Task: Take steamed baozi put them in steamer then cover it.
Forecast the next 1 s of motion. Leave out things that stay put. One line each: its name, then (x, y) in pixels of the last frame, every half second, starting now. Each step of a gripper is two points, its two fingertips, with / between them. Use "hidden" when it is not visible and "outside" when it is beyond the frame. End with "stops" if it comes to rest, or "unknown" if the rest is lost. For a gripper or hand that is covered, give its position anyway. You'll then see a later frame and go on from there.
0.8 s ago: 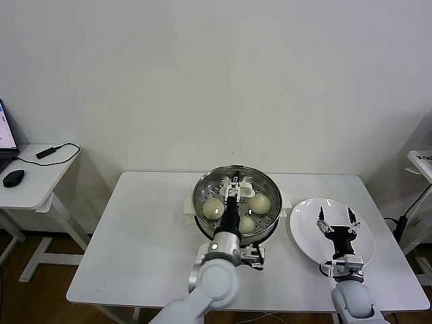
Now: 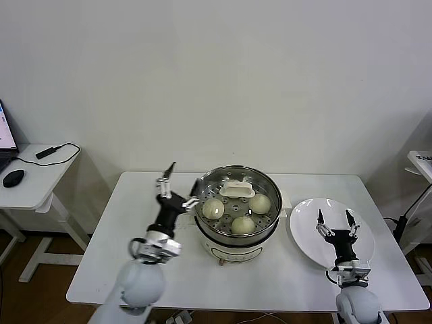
robot's left gripper: (185, 162)/(206, 180) (140, 181)/(169, 190) (133, 199)/(161, 206)
robot's right gripper: (350, 210)/(323, 209) (346, 217)/(320, 216) (348, 222)/(321, 221)

